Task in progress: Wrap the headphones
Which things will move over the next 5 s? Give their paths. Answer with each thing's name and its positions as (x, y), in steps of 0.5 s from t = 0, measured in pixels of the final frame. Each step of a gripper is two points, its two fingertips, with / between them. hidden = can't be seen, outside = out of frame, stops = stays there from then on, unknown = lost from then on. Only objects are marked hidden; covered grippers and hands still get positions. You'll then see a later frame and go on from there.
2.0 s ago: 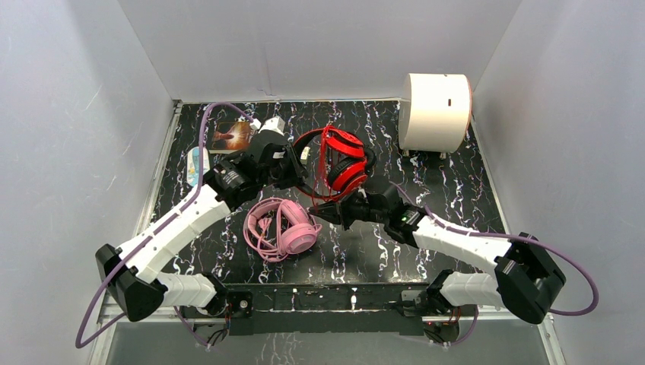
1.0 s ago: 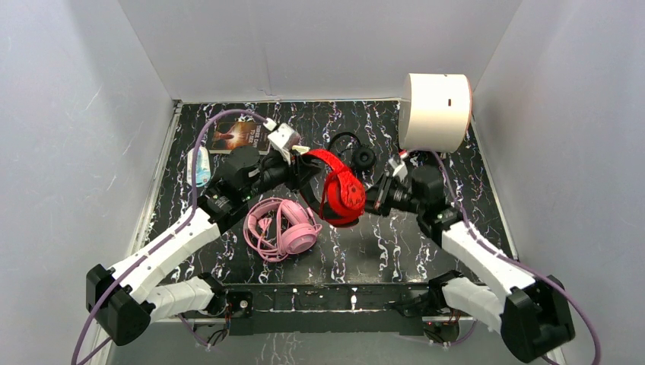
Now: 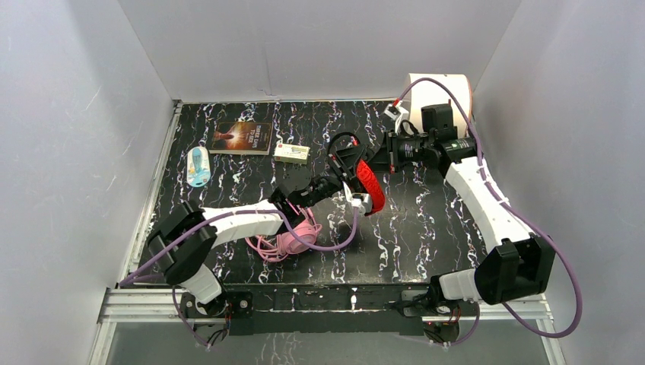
red headphones: (361, 182) (361, 176) (361, 169) (360, 165) (354, 149) (345, 149) (338, 140) (337, 137) (337, 137) (324, 164) (325, 175)
robot's left gripper: (364, 146)/(364, 147) (366, 140)/(367, 141) (364, 131)/(364, 133) (344, 129)/(346, 131) (320, 147)/(322, 147) (311, 169)/(313, 168) (310, 168)/(312, 167) (311, 167)/(312, 166) (306, 166)/(308, 165) (282, 180)/(284, 180) (286, 167)/(287, 167)
robot's right gripper: (363, 170)/(363, 170) (370, 175)/(371, 175) (373, 181)/(375, 181) (395, 160)/(408, 159) (376, 175)/(396, 169) (352, 213)/(359, 196) (305, 219)/(317, 194) (300, 208)/(308, 190) (305, 209)/(305, 209) (340, 171)/(340, 171) (394, 155)/(394, 155)

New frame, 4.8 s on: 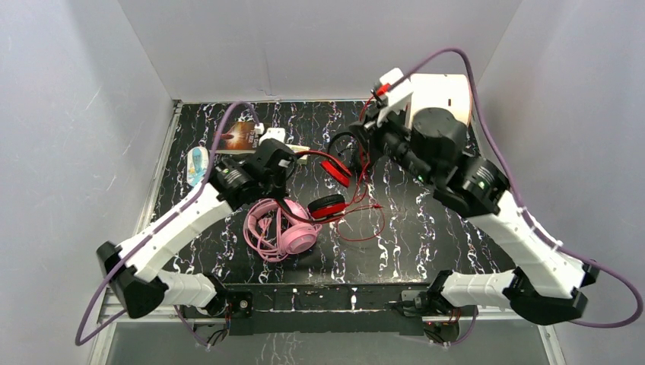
red headphones: (319, 188) (336, 152) (341, 167) (320, 115) (309, 91) (323, 129) (323, 191) (325, 202) (331, 185) (322, 141) (318, 115)
robot's left gripper: (279, 187)/(281, 187) (308, 159)/(310, 158) (336, 192)/(337, 191) (317, 138)/(319, 137) (266, 96)/(267, 94) (274, 115)/(276, 115) (294, 164)/(296, 165) (300, 197)/(301, 198) (309, 189)/(311, 189) (312, 143)/(314, 142) (317, 134)/(318, 132)
robot's right gripper: (352, 126)/(352, 126) (371, 183)/(371, 183) (367, 134)/(367, 134) (324, 191)/(324, 191) (312, 219)/(312, 219) (333, 217)/(333, 217) (339, 161)/(339, 161) (346, 157)/(346, 157) (335, 157)/(335, 157) (335, 158)/(335, 153) (332, 172)/(334, 162)

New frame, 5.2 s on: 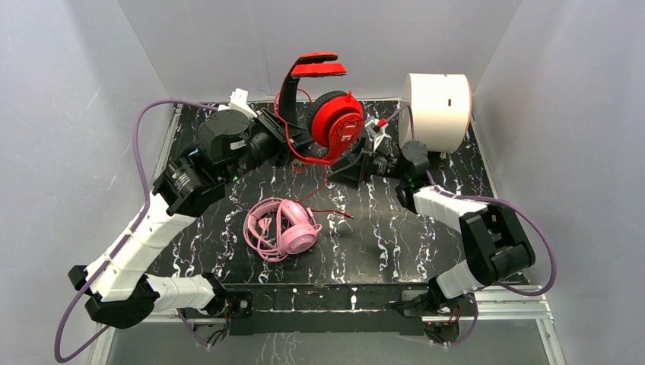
red headphones: (319, 109) (317, 107) (316, 107) (316, 110) (321, 151) (316, 154) (324, 137) (334, 141) (340, 183) (339, 198) (336, 216)
robot's left gripper: (316, 135)/(317, 134) (313, 138)/(313, 137) (313, 139)/(313, 137) (313, 144)/(314, 142) (303, 186)/(304, 185) (292, 175)/(294, 173) (292, 125)/(294, 124) (292, 136)/(294, 136) (301, 175)/(303, 176) (303, 185)/(304, 186) (301, 199)/(303, 200)
robot's right gripper: (328, 176)/(331, 165) (315, 192)/(324, 173) (302, 191)/(309, 166) (304, 157)/(304, 157) (370, 112)/(370, 112) (364, 149)/(364, 149) (322, 197)/(322, 197) (331, 195)/(331, 196) (338, 194)/(338, 194) (359, 203)/(359, 203) (369, 176)/(370, 175)

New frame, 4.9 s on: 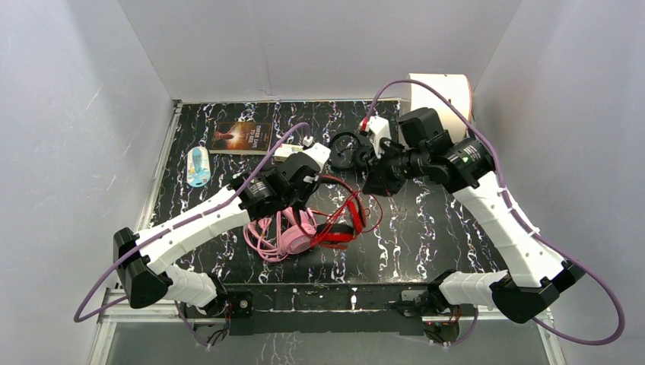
red headphones: (336, 212) (334, 219) (326, 186) (326, 167) (326, 163) (326, 159) (326, 158) (326, 157) (324, 158) (323, 163) (321, 167)
robot's left gripper: (302, 193)/(303, 194) (308, 207)/(309, 208) (307, 210)/(308, 210) (308, 191)/(309, 191) (311, 182)/(312, 181) (311, 183)/(312, 182) (311, 183)/(312, 182) (313, 184)/(314, 183) (312, 184)/(314, 183) (313, 186)/(314, 185) (309, 191)/(311, 190)
robot's right gripper: (363, 191)/(364, 189) (371, 168)/(372, 167) (381, 188)/(402, 183) (363, 206)/(376, 195) (324, 210)/(332, 193) (303, 186)/(311, 170) (295, 183)/(304, 166) (273, 192)/(279, 171) (260, 177)/(269, 156) (266, 163)/(266, 163) (348, 122)/(348, 122)

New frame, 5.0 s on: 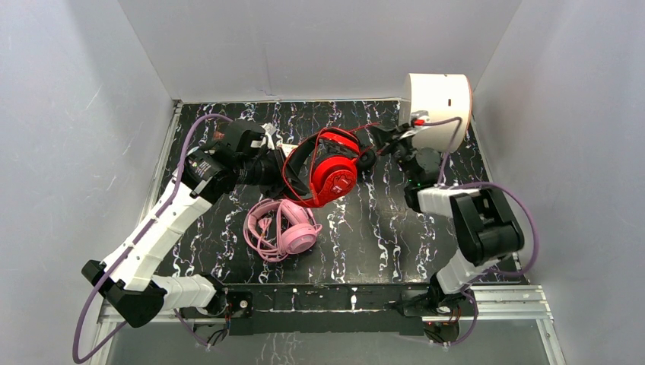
red headphones: (321, 167) (317, 176) (313, 137) (320, 121) (338, 156) (338, 172) (339, 189) (339, 200) (332, 218) (333, 212) (339, 208)
robot's left gripper: (306, 192)/(308, 191) (291, 200)/(292, 199) (288, 159)/(290, 158) (276, 114)/(278, 113) (304, 161)/(305, 162) (297, 168)/(299, 169) (304, 176)/(306, 177) (300, 186)/(302, 187) (305, 195)/(306, 196) (304, 198)/(305, 198) (304, 191)/(306, 192)
robot's right gripper: (371, 124)/(371, 124) (407, 121)/(407, 121) (344, 173)/(344, 173) (311, 196)/(311, 196) (322, 196)/(322, 196) (351, 202)/(351, 202) (359, 195)/(360, 194) (367, 186)/(368, 185) (368, 176)/(372, 172) (357, 188)/(357, 187) (351, 188)/(351, 188)

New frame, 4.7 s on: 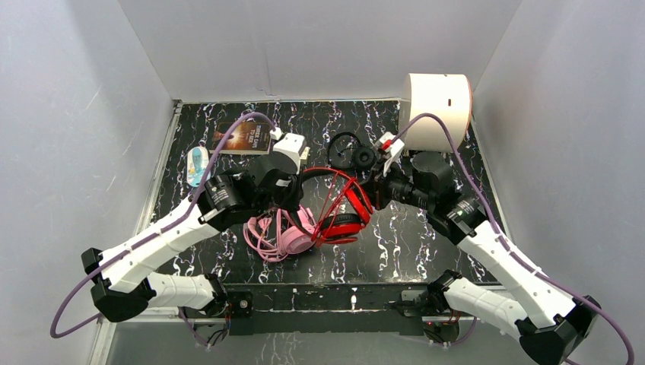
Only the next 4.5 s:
red headphones: (334, 207) (344, 210) (354, 214) (360, 209) (364, 205) (366, 198) stops
robot's left gripper: (300, 192)/(302, 192) (309, 194)/(311, 194) (323, 213)/(325, 213) (330, 212)/(331, 212) (333, 202)/(335, 202) (336, 197)/(337, 197) (338, 197)/(339, 197) (334, 198)/(348, 197) (320, 185)/(348, 185) (272, 124)/(299, 127)
robot's right gripper: (353, 189)/(353, 189) (356, 189)/(356, 189) (369, 208)/(370, 209) (380, 226)/(382, 227) (380, 229)/(384, 231) (387, 206)/(409, 213) (395, 186)/(423, 188) (399, 174)/(423, 179) (401, 158)/(428, 159) (432, 141)/(470, 129)

